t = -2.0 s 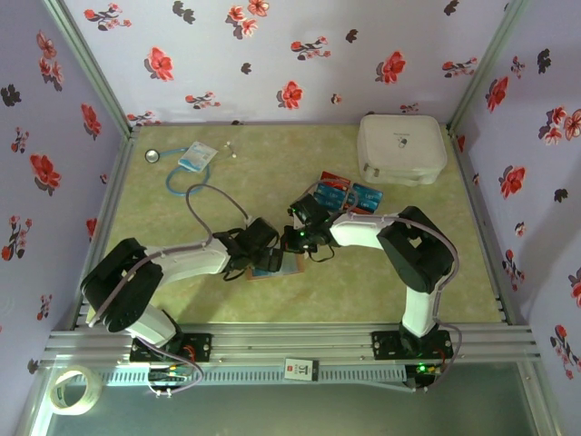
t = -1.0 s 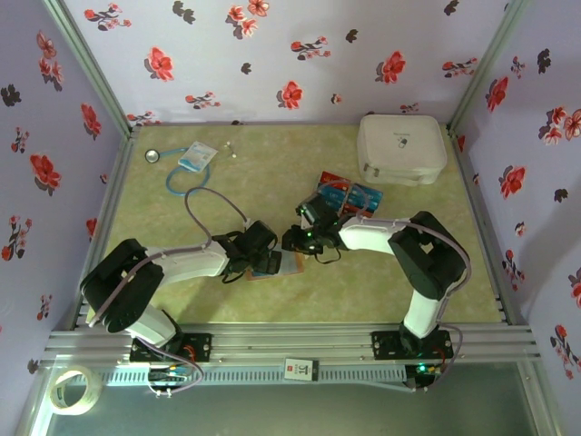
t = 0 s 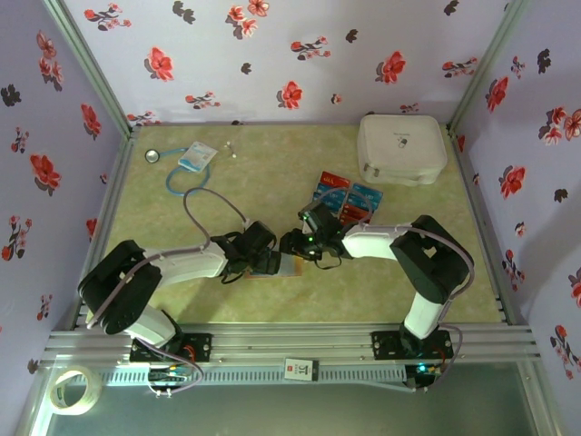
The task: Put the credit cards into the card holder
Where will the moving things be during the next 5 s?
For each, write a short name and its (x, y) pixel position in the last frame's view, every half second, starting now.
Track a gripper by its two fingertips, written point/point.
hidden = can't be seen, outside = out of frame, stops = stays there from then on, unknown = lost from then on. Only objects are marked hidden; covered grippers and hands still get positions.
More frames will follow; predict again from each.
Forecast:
robot's left gripper: (243, 254)/(273, 260) (241, 252)/(272, 257) (238, 255)/(269, 260) (242, 256)/(272, 262) (238, 260)/(269, 266) (238, 260)/(268, 266) (235, 254)/(266, 259) (211, 245)/(244, 245) (209, 249)/(242, 248) (215, 251)/(247, 251) (221, 245)/(253, 245)
robot's right gripper: (281, 249)/(291, 252) (281, 249)/(290, 253) (280, 249)/(289, 252) (281, 246)/(291, 250) (281, 251)/(291, 255) (279, 253)/(289, 256) (268, 248)/(278, 251) (245, 242)/(257, 245) (247, 241)/(259, 244) (322, 205)/(336, 204) (348, 222)/(361, 216)

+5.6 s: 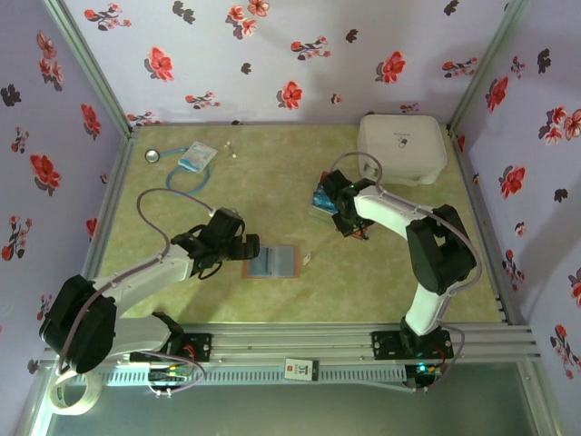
red credit card: (351, 227) (350, 228) (349, 228) (344, 227) (338, 224) (322, 220) (320, 222) (325, 223) (325, 226) (315, 233) (300, 241)
robot's left gripper: (221, 244)/(252, 243) (221, 243)/(252, 242) (221, 243)/(253, 242) (222, 244)/(253, 242) (222, 243)/(253, 242) (221, 245)/(252, 244) (226, 257)/(257, 258) (240, 262)/(270, 262) (254, 263)/(284, 264) (241, 257)/(272, 257) (232, 265)/(263, 266)
robot's right gripper: (351, 228)/(364, 222) (347, 228)/(356, 224) (347, 227)/(353, 225) (347, 227)/(348, 226) (339, 224)/(339, 224) (327, 213)/(327, 213) (321, 225)/(321, 225) (330, 223)/(330, 223) (330, 224)/(330, 224) (320, 238)/(320, 238) (301, 243)/(301, 243)

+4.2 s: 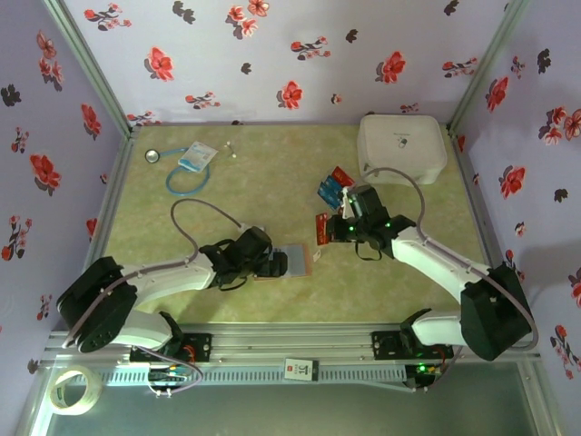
red credit card: (324, 228) (309, 236) (294, 245) (289, 247) (286, 249) (284, 251) (284, 254) (284, 258) (283, 261) (277, 262) (277, 262)
robot's left gripper: (252, 261)/(282, 261) (237, 259)/(267, 259) (231, 266)/(262, 267) (229, 266)/(260, 267) (226, 266)/(258, 268) (226, 266)/(258, 268) (226, 266)/(258, 268) (226, 266)/(258, 268) (226, 266)/(258, 268) (226, 266)/(258, 267) (214, 261)/(246, 259)
robot's right gripper: (328, 228)/(328, 228) (309, 238)/(309, 238) (299, 246)/(299, 246) (296, 248)/(296, 248) (294, 249)/(294, 249) (291, 251)/(291, 251) (293, 255)/(293, 255) (293, 260)/(293, 260) (291, 262)/(291, 262) (282, 261)/(286, 262) (282, 254)/(293, 255)

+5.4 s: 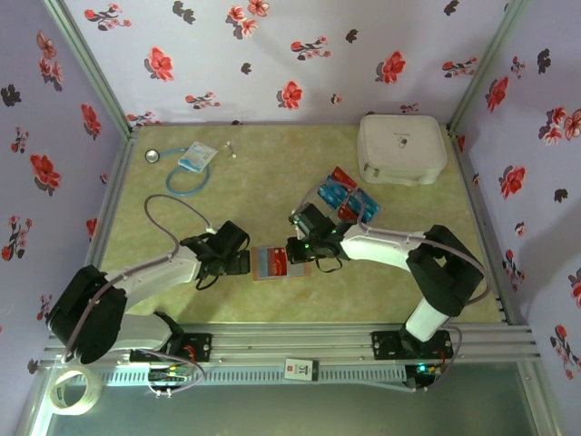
red credit card: (277, 262) (277, 262) (274, 262) (269, 262) (264, 262) stops
robot's right gripper: (290, 254)/(291, 254) (291, 260)/(292, 260) (285, 260)/(285, 259) (277, 259)/(278, 259) (271, 260)/(271, 259) (275, 257)/(276, 257) (277, 260)/(277, 259) (273, 259)/(273, 259) (271, 257)/(272, 257) (292, 242)/(302, 240) (289, 246)/(300, 245)

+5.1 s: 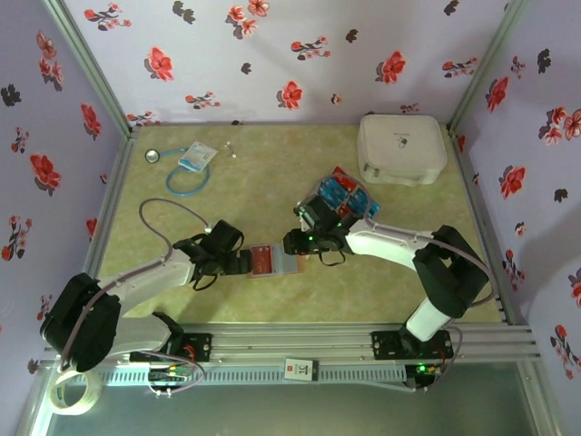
robot's left gripper: (213, 263)/(244, 261) (215, 264)/(246, 262) (214, 265)/(246, 263) (214, 265)/(246, 263) (215, 265)/(246, 264) (215, 264)/(246, 263) (202, 253)/(234, 247) (199, 256)/(231, 250) (209, 257)/(240, 253) (216, 254)/(247, 252) (217, 255)/(248, 253)
robot's right gripper: (288, 246)/(299, 246) (288, 250)/(301, 249) (287, 251)/(300, 250) (286, 252)/(298, 252) (282, 253)/(295, 253) (272, 255)/(284, 255) (251, 251)/(264, 251) (246, 255)/(259, 254) (310, 203)/(324, 203) (349, 216)/(360, 213) (350, 219)/(357, 217)

